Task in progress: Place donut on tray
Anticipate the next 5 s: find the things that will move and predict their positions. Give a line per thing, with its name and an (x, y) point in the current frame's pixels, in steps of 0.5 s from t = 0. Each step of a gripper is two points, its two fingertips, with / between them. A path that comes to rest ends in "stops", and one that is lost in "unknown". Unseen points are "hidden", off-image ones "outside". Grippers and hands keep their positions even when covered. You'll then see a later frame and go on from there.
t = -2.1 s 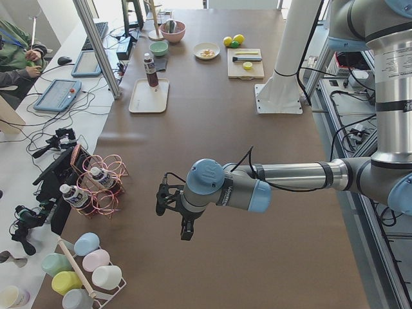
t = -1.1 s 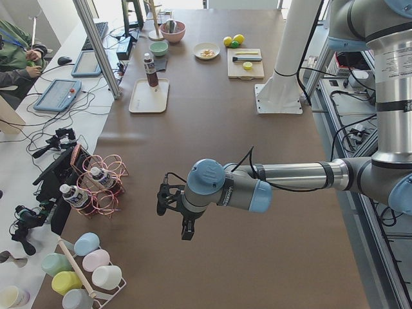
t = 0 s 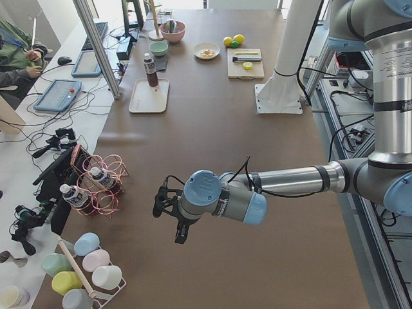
cream round plate: (207, 51) (207, 51) (207, 51) (207, 51) (207, 51) (207, 51) (203, 52) (196, 54) (188, 56) (181, 64) (178, 76)
golden glazed donut: (207, 53) (207, 53) (207, 53) (207, 53) (207, 53) (207, 53) (203, 53) (194, 55) (185, 57) (177, 66) (172, 78)
robot's left gripper: (178, 235)/(184, 210) (173, 226)/(180, 202) (164, 206)/(173, 185) (164, 200)/(173, 179) (164, 199)/(173, 178) (164, 199)/(173, 178) (164, 199)/(173, 178) (164, 199)/(172, 178) (162, 183)/(168, 162) (164, 148)/(165, 128) (176, 121)/(174, 104)
robot's right gripper: (204, 4)/outside (202, 5)/outside (199, 16)/(201, 12) (200, 30)/(202, 26) (201, 39)/(204, 35) (204, 42)/(206, 39) (205, 45)/(207, 44) (206, 45)/(206, 45) (196, 45)/(197, 45) (187, 56)/(187, 56) (188, 71)/(189, 71)

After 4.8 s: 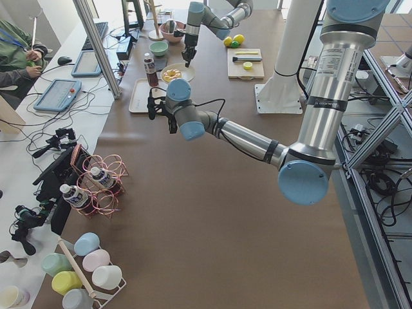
cream round plate: (177, 73) (178, 81) (179, 89) (180, 94) (179, 93) (177, 93) (175, 93) (159, 93) (141, 93) (143, 94) (146, 94)
golden glazed donut: (172, 75) (173, 83) (174, 90) (174, 95) (173, 95) (172, 95) (171, 95) (155, 95) (136, 95) (139, 96) (141, 97)
robot's left gripper: (170, 131)/(169, 112) (181, 114)/(179, 97) (185, 111)/(182, 97) (185, 107)/(184, 104) (185, 107)/(184, 105) (185, 106)/(185, 106) (182, 106)/(182, 106) (167, 103)/(166, 103) (151, 103)/(151, 102) (151, 103)/(151, 103) (159, 104)/(156, 97)
robot's right gripper: (186, 66)/(186, 66) (191, 77)/(191, 77) (193, 82)/(193, 82) (193, 82)/(193, 82) (192, 81)/(193, 81) (191, 81)/(192, 80) (188, 75)/(194, 73) (184, 62)/(191, 58) (179, 49)/(183, 44) (179, 42)/(182, 36) (179, 40)/(182, 34)

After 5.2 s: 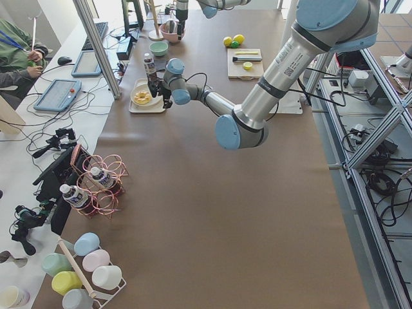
robot's left gripper: (164, 108)/(160, 97) (175, 127)/(173, 112) (170, 174)/(175, 157) (166, 209)/(175, 189) (180, 233)/(187, 210) (182, 234)/(188, 210) (182, 233)/(187, 209) (181, 233)/(187, 208) (175, 231)/(183, 208) (174, 234)/(182, 210) (174, 235)/(182, 212)
robot's right gripper: (179, 39)/(181, 32) (178, 28)/(179, 22) (183, 10)/(182, 4) (192, 0)/outside (197, 1)/outside stops

